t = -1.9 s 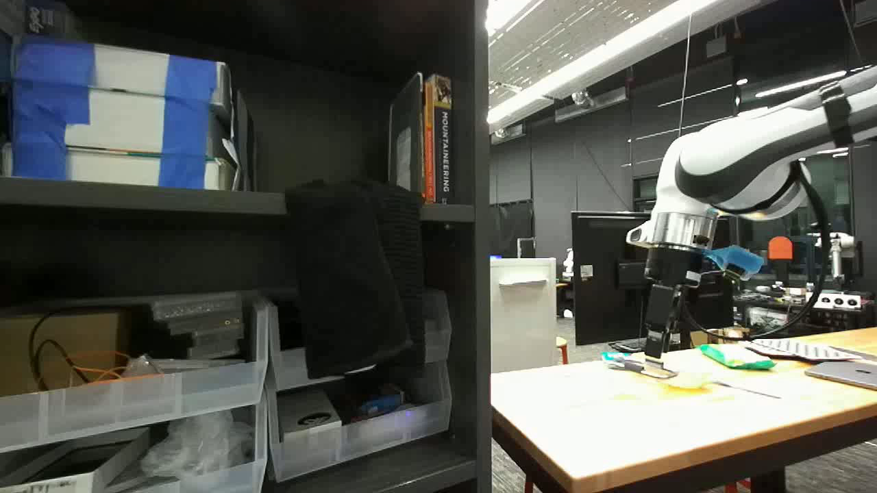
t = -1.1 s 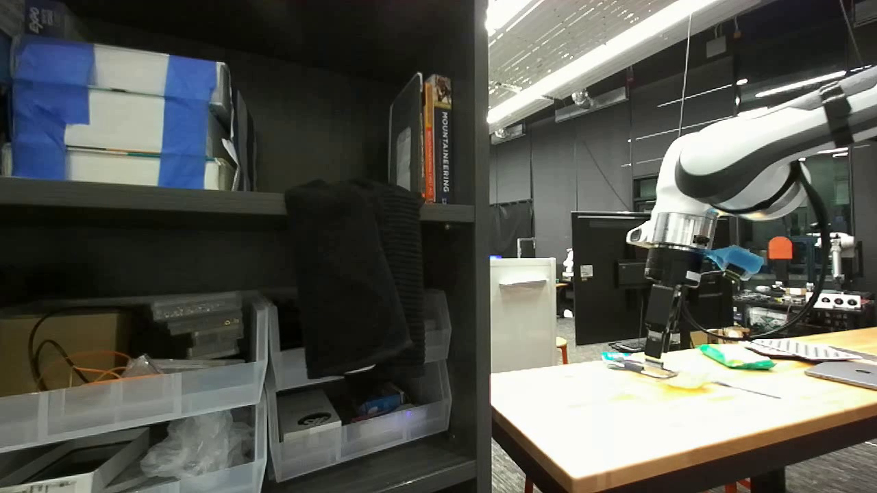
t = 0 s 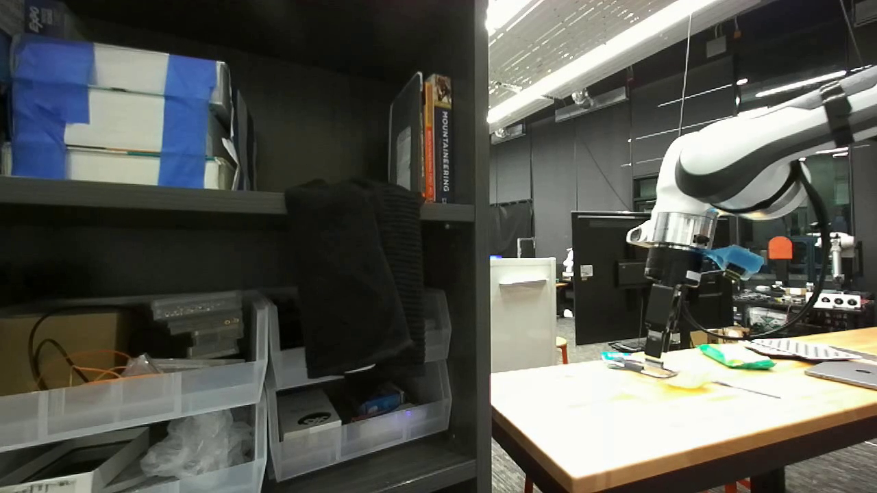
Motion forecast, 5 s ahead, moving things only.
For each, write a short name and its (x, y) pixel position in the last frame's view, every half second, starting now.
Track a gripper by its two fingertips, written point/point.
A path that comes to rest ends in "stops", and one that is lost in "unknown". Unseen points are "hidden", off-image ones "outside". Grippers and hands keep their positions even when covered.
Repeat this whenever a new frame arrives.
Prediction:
robot gripper: (651, 364)/(654, 351) (651, 364)/(654, 351) (651, 364)/(654, 351) (651, 364)/(654, 351) (655, 367)/(657, 352) (674, 380)/(671, 366) (698, 428)/(690, 417) (637, 400)/(649, 418) (552, 333)/(583, 375) (496, 275)/(534, 329) (462, 241)/(504, 302)

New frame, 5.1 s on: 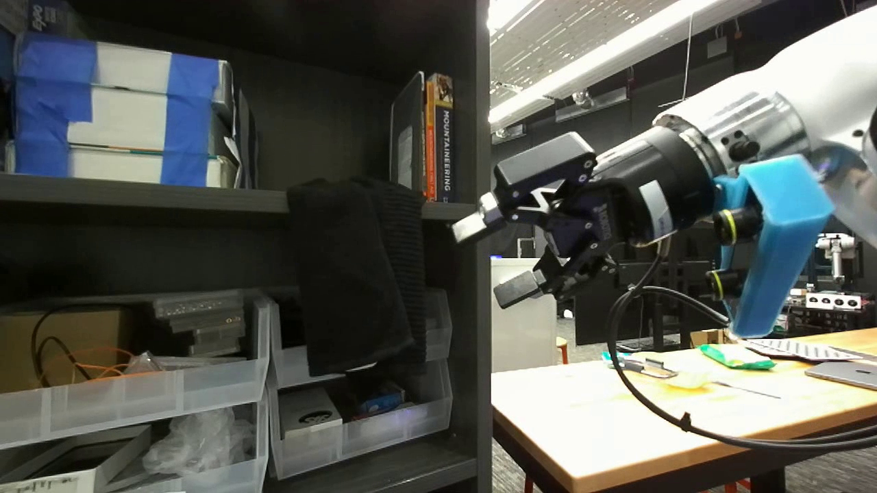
robot gripper: (455, 234)/(497, 297) (445, 223)/(486, 283) (408, 253)/(460, 294) (370, 265)/(420, 298) (326, 251)/(390, 276) (306, 261)/(368, 276) (317, 260)/(371, 272) (327, 258)/(375, 268) (335, 262)/(372, 268) (343, 273)/(361, 276) (353, 279)/(361, 280)

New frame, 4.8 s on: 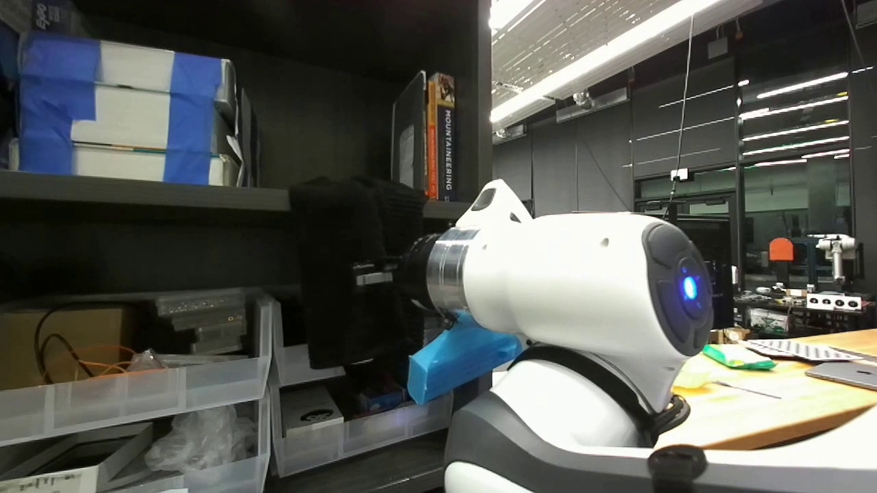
black towel: (359, 270) (370, 270) (385, 271) (418, 280) (442, 282) (455, 270) (591, 390) (604, 411) (605, 378) (609, 337) (584, 318)
robot gripper: (348, 279)/(356, 281) (361, 279)/(368, 280) (381, 279)/(387, 280) (444, 287)/(450, 291) (498, 297)/(504, 301) (547, 266)/(552, 270) (585, 253)/(590, 257) (593, 259)/(598, 263) (591, 217)/(596, 222) (587, 164)/(593, 168) (586, 144)/(592, 148)

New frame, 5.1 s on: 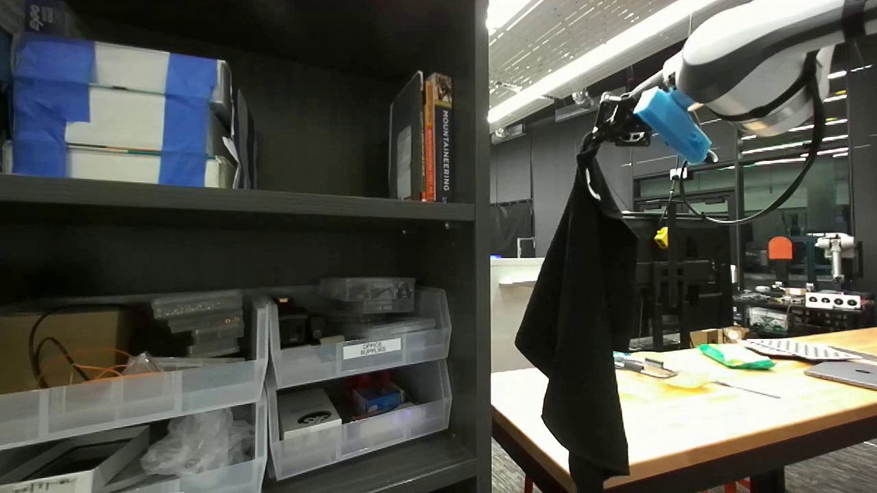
black towel: (580, 316) (575, 324) (574, 321) (574, 317) (564, 341) (553, 367) (554, 379) (557, 408) (562, 420) (566, 431) (567, 437)
robot gripper: (586, 142)/(592, 147) (562, 153)/(568, 156) (561, 151)/(567, 154) (562, 148)/(567, 151) (551, 177)/(556, 179) (539, 207)/(545, 209) (554, 226)/(559, 227) (570, 277)/(576, 279) (586, 325)/(591, 326) (601, 373)/(607, 373) (617, 413)/(623, 413)

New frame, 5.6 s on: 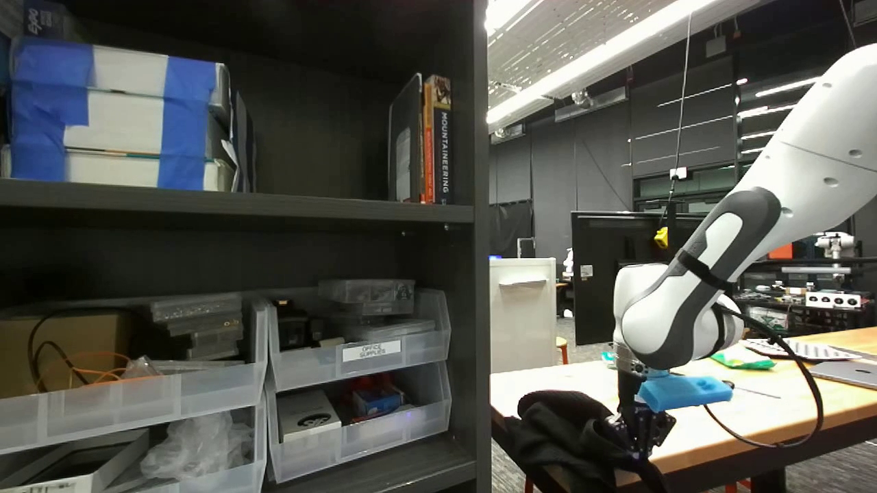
black towel: (567, 442) (563, 441) (563, 438) (566, 437) (566, 440) (565, 441) (563, 442) (556, 438) (546, 434) (550, 434) (554, 434)
robot gripper: (637, 460)/(643, 460) (577, 422)/(583, 423) (559, 403)/(565, 404) (562, 380)/(567, 382) (560, 394)/(566, 396) (562, 412)/(567, 413) (556, 421)/(562, 421) (533, 404)/(539, 404) (528, 389)/(533, 389) (549, 395)/(554, 395) (570, 400)/(575, 400)

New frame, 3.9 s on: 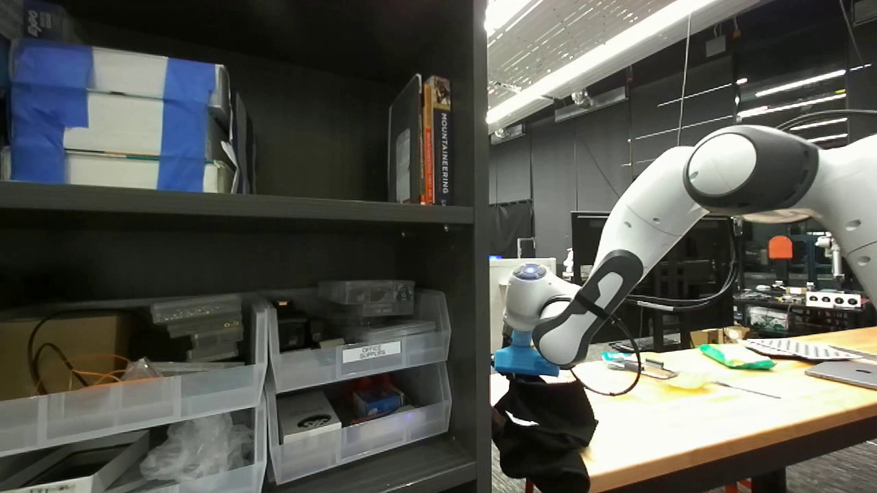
robot gripper: (522, 388)/(528, 388) (543, 393)/(549, 393) (564, 399)/(570, 399) (580, 404)/(585, 404) (583, 407)/(588, 407) (577, 413)/(583, 413) (573, 418)/(578, 418) (575, 417)/(581, 417) (595, 414)/(600, 413) (613, 416)/(619, 415) (625, 415)/(631, 414)

